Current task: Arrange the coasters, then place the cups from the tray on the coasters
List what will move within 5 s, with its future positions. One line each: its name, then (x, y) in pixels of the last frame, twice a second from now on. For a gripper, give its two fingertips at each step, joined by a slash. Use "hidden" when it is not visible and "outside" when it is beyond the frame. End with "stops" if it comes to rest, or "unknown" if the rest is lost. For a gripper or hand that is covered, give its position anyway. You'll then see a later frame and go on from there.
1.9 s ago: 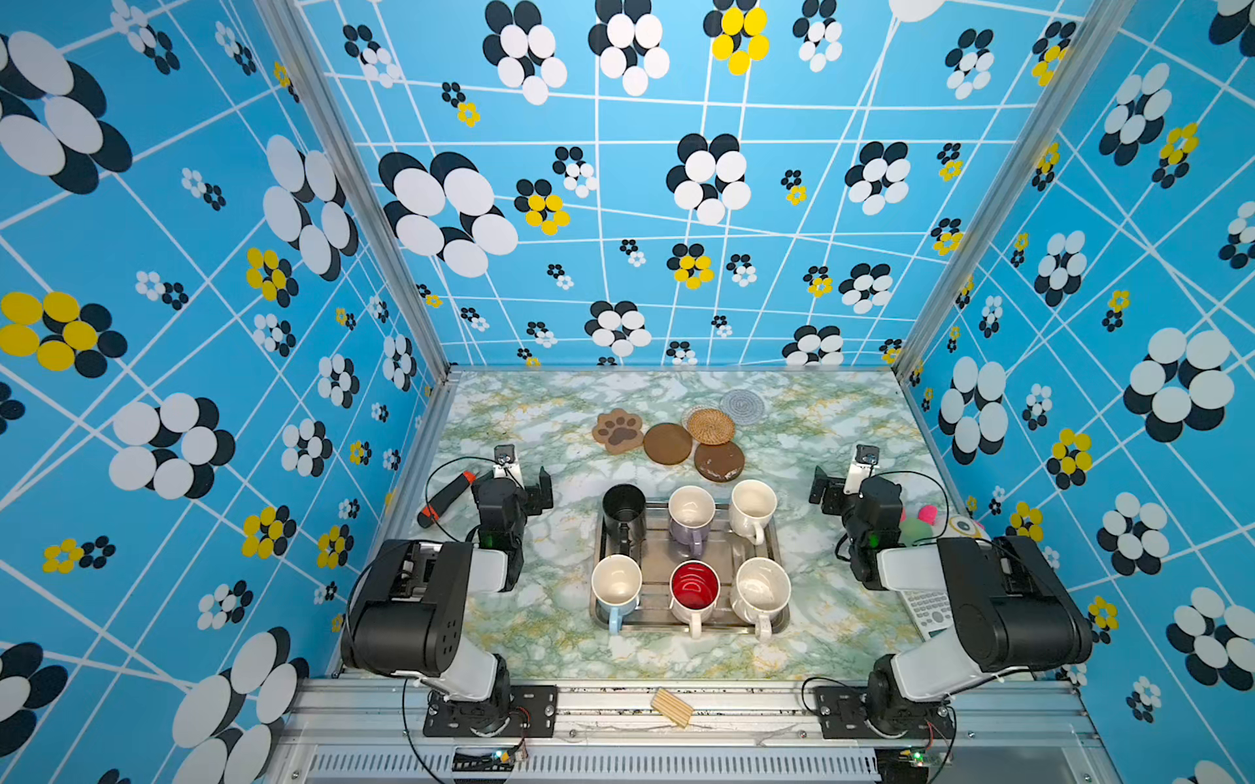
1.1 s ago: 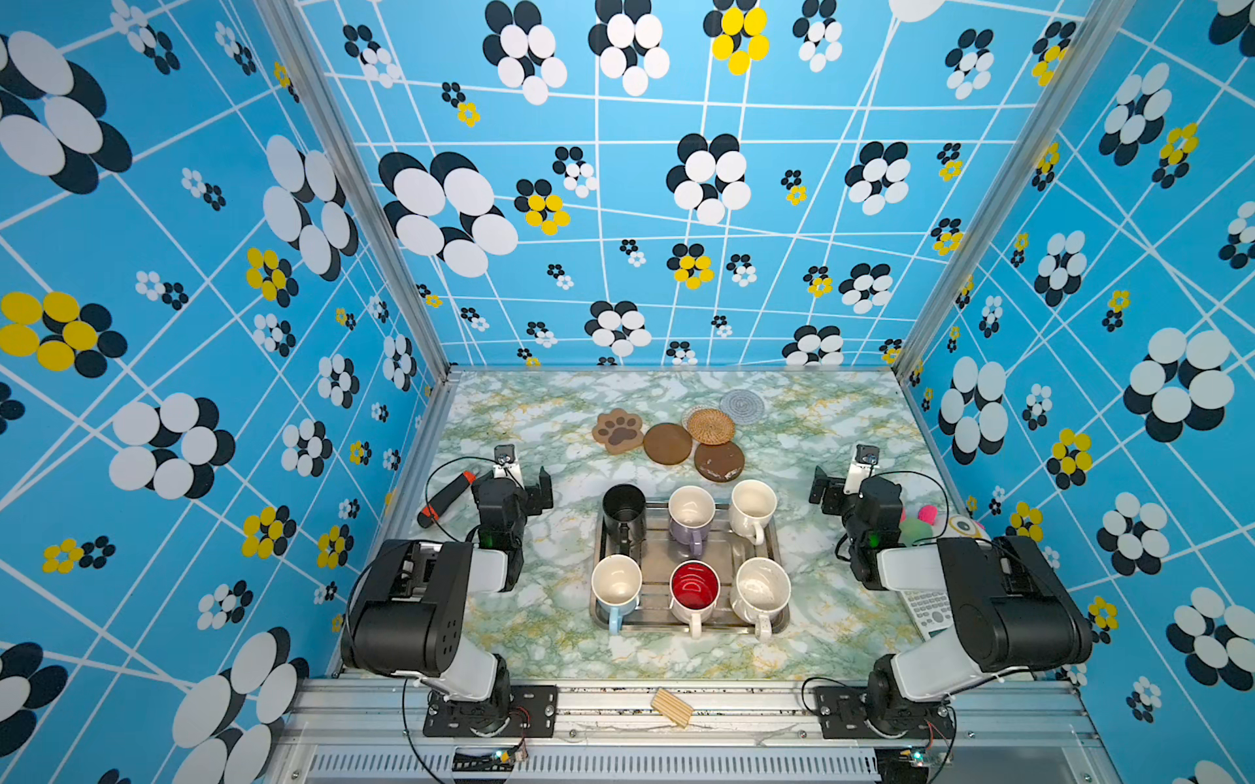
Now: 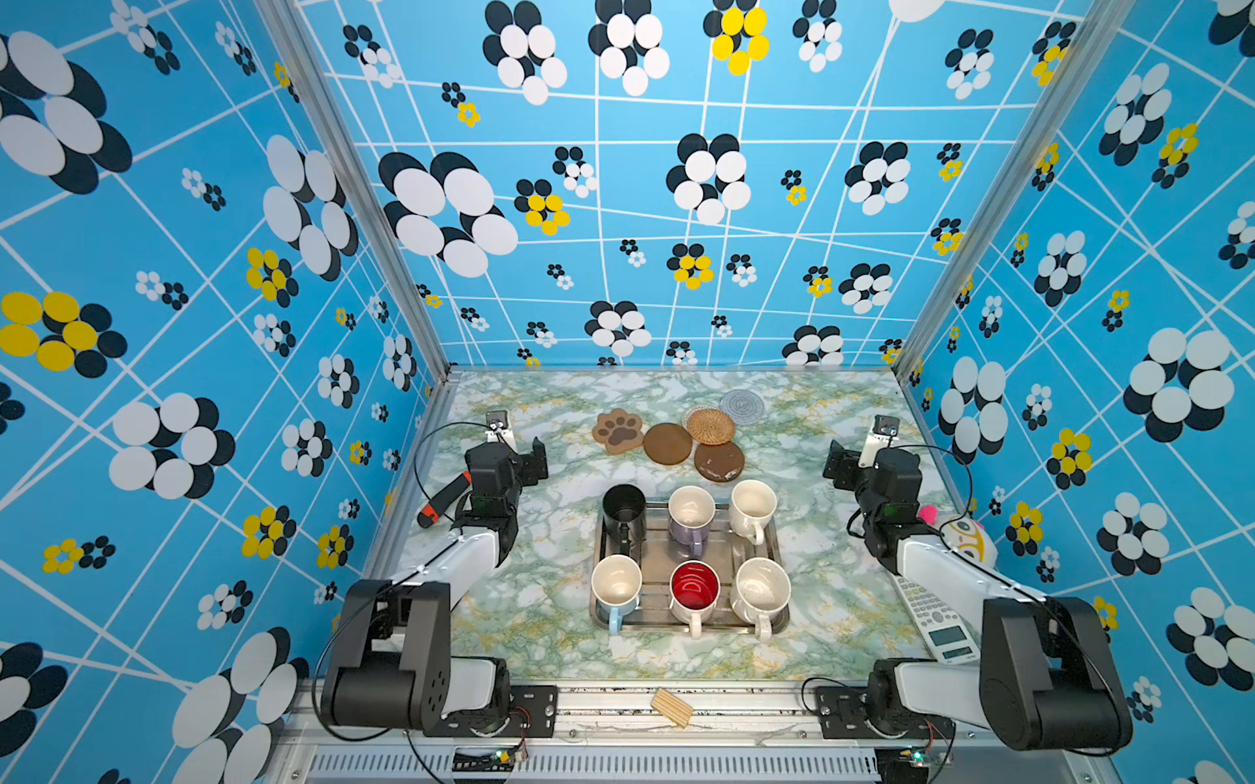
grey round coaster: (743, 406) (743, 406) (743, 406) (743, 406) (743, 406) (747, 408) (765, 415) (782, 423) (798, 431) (808, 438) (820, 445)
left gripper: (524, 474)/(545, 472) (564, 466)/(584, 464) (613, 471)/(633, 469) (641, 472)/(660, 470) (655, 470)/(675, 468) stops
right gripper: (826, 474)/(845, 484) (814, 409)/(832, 419) (765, 393)/(782, 403) (742, 394)/(760, 405) (737, 402)/(757, 412) (737, 408)/(759, 417) (755, 417)/(776, 427) (772, 426)/(794, 436) (788, 434)/(810, 444) (796, 437)/(818, 446) (806, 439)/(828, 449)

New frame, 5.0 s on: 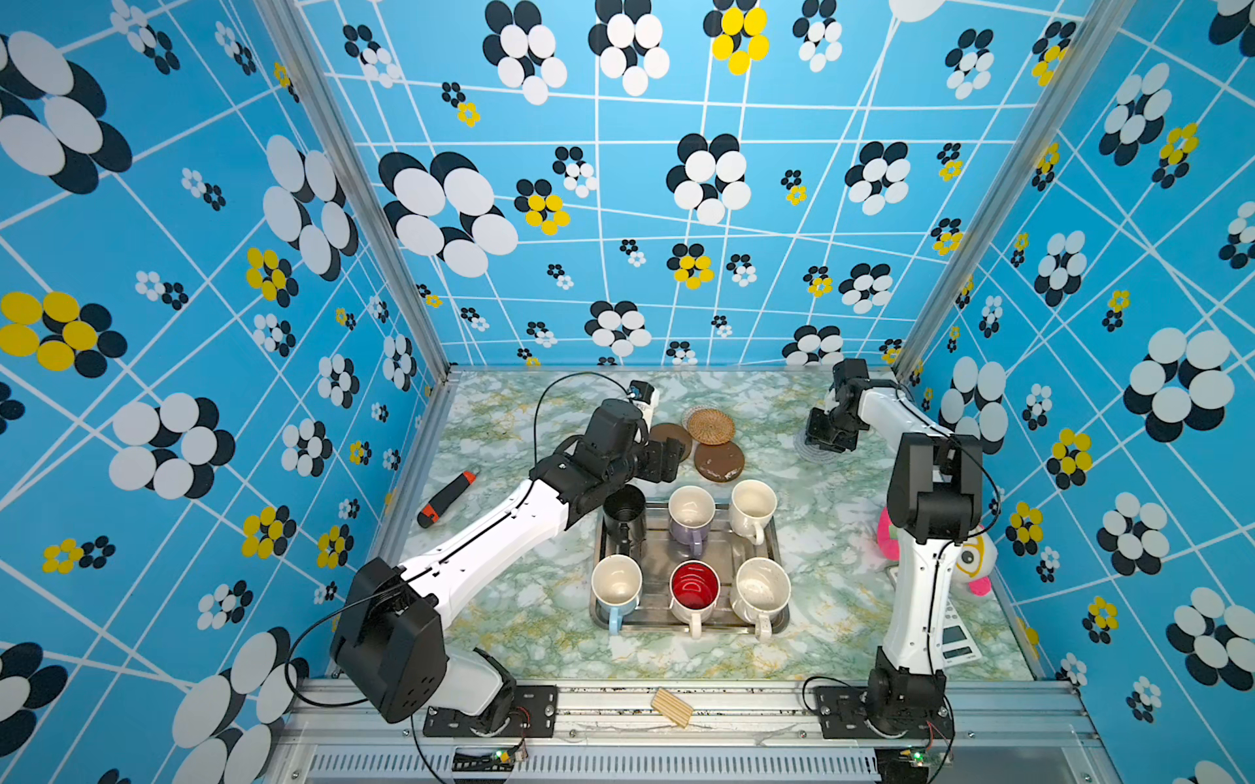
left gripper: (655, 476)/(675, 474) (653, 476)/(673, 474) (651, 478)/(671, 476) (647, 481)/(666, 479) (645, 483)/(665, 481) (645, 484)/(665, 482) (649, 480)/(669, 477) (670, 458)/(686, 450) (680, 433)/(691, 423) (685, 431)/(693, 424) (691, 430)/(699, 424)
right gripper: (806, 439)/(828, 449) (804, 433)/(824, 443) (753, 408)/(767, 419) (735, 417)/(747, 429) (727, 421)/(737, 431) stops

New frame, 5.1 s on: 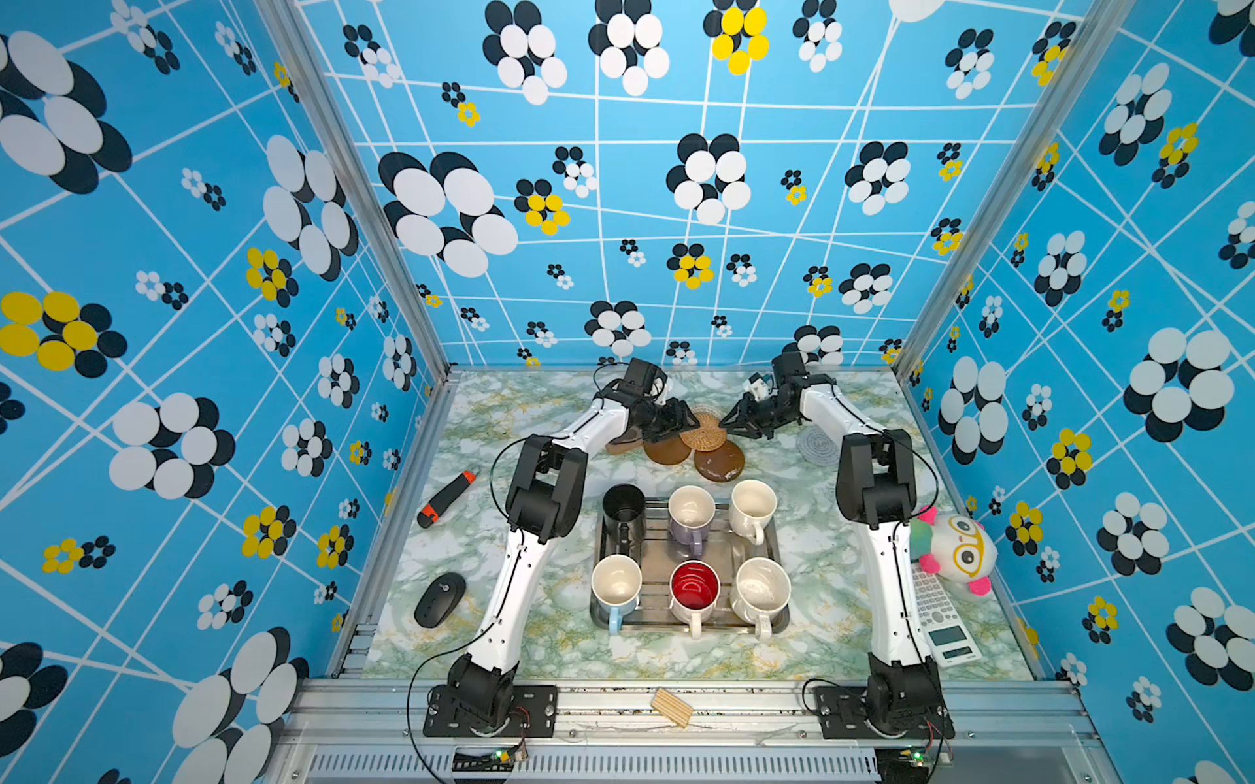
tan woven coaster: (702, 431) (706, 429) (716, 432) (737, 430) (767, 431) (780, 437) (780, 446) stops
left gripper: (692, 429)/(700, 423) (696, 429)/(702, 423) (703, 429)/(709, 423) (707, 429)/(713, 423) (707, 429)/(712, 423) (706, 429)/(712, 424) (706, 430)/(711, 425) (704, 431)/(709, 425) (696, 430)/(703, 424) (649, 418)/(663, 412) (633, 431)/(647, 427)
right gripper: (718, 421)/(728, 429) (720, 423)/(726, 427) (732, 425)/(737, 429) (754, 421)/(757, 425) (784, 422)/(788, 426) (798, 430)/(801, 434) (798, 437)/(802, 441) (791, 437)/(796, 442) (795, 443)/(804, 453) (804, 417)/(816, 429) (792, 416)/(806, 427)

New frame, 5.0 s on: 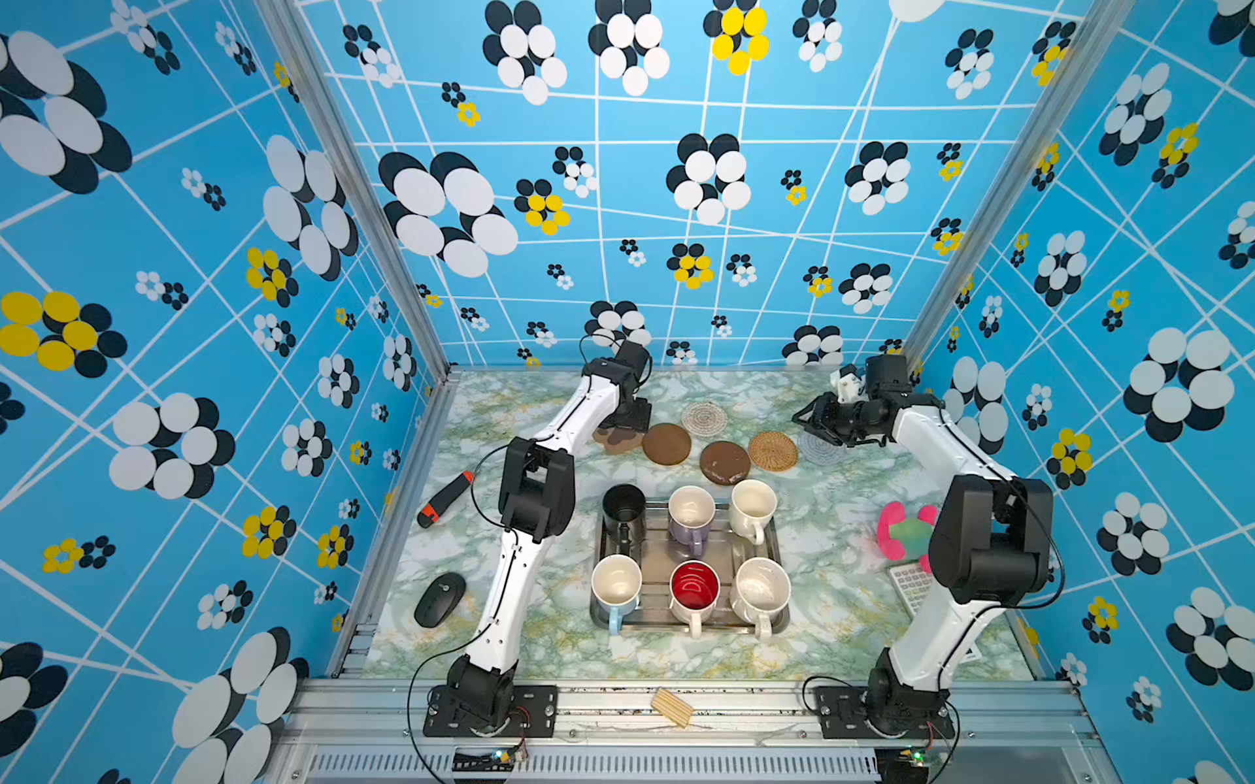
paw-shaped coaster: (618, 429) (618, 429) (618, 429) (615, 432) (592, 438) (582, 440) stops
left gripper: (633, 431)/(647, 427) (639, 431)/(651, 429) (639, 433)/(649, 431) (635, 435)/(644, 433) (611, 437)/(621, 435) (602, 427)/(613, 425) (598, 416)/(610, 412) (622, 421)/(635, 417) (637, 430)/(650, 426) (627, 441)/(641, 437) (622, 445)/(635, 441)
right gripper: (792, 416)/(806, 427) (788, 412)/(802, 425) (787, 412)/(800, 427) (785, 413)/(798, 429) (783, 417)/(797, 431) (753, 410)/(767, 422) (716, 400)/(730, 412) (698, 419)/(710, 430) (690, 432)/(700, 440) (680, 439)/(692, 449) (663, 437)/(675, 447)

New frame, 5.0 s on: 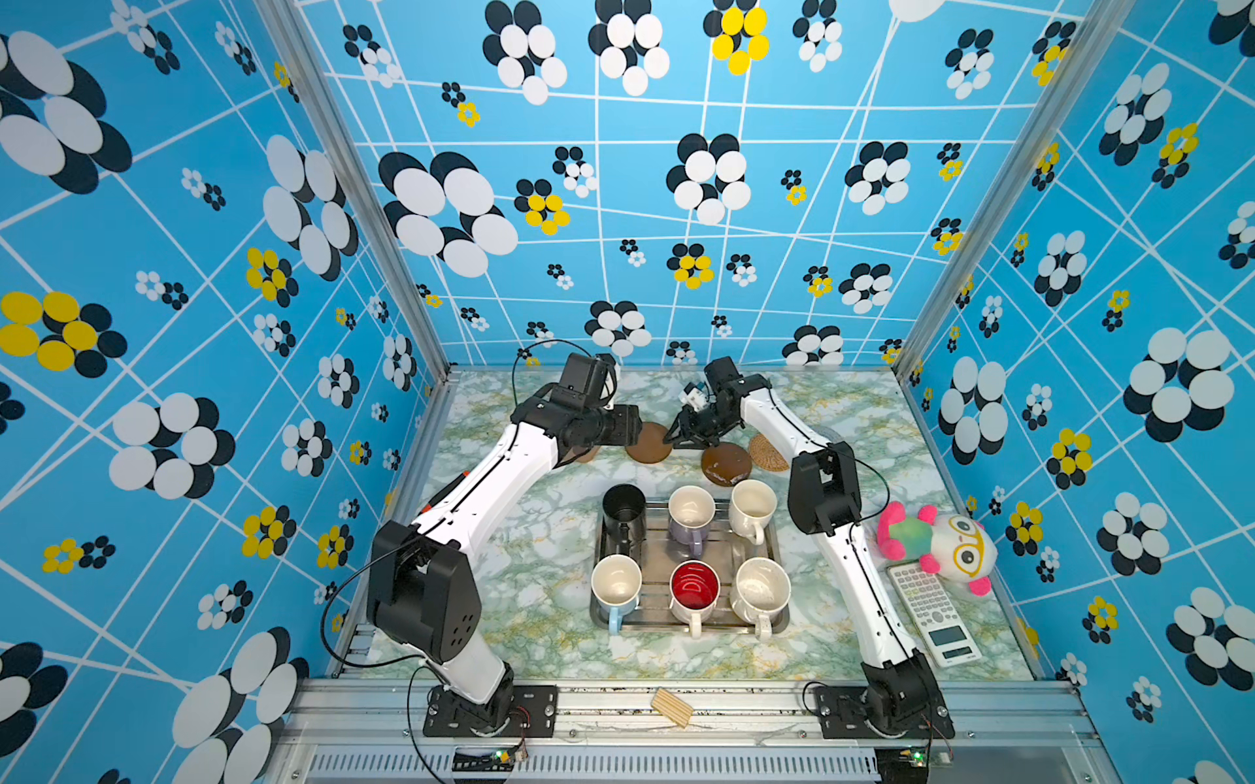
dark brown glossy coaster: (726, 463) (726, 463) (726, 463) (726, 463) (726, 463) (726, 463) (726, 463) (726, 463) (713, 461) (698, 458) (684, 454)
brown wooden round coaster: (647, 443) (633, 443) (622, 441) stops
right gripper: (663, 437)/(675, 447) (649, 439)/(661, 449) (639, 435)/(651, 447) (642, 433)/(654, 445) (689, 410)/(703, 420) (728, 439)/(742, 450) (751, 458)/(765, 470) (746, 462)/(758, 474) (728, 459)/(739, 470) (711, 448)/(723, 458) (696, 435)/(708, 446)

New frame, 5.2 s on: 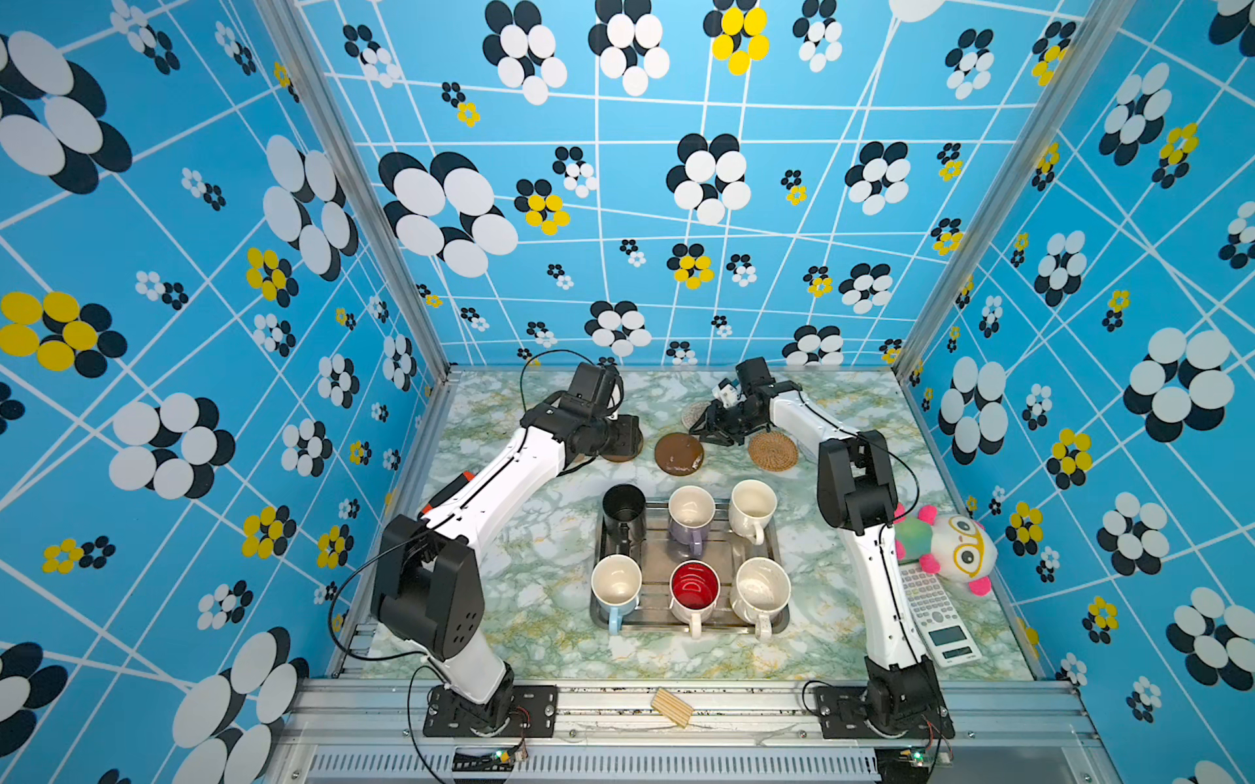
left gripper: (622, 455)/(637, 449) (648, 453)/(662, 447) (666, 453)/(679, 448) (667, 457)/(680, 453) (666, 457)/(680, 453) (660, 457)/(674, 453) (635, 458)/(650, 453) (607, 460)/(624, 455) (593, 465)/(611, 462) stops
right gripper: (690, 429)/(702, 441) (700, 449)/(711, 458) (703, 467)/(715, 474) (693, 469)/(705, 475) (683, 462)/(695, 468) (684, 451)/(696, 457) (699, 424)/(713, 431) (712, 407)/(728, 415) (713, 416)/(729, 424) (717, 424)/(732, 432) (726, 433)/(741, 439)

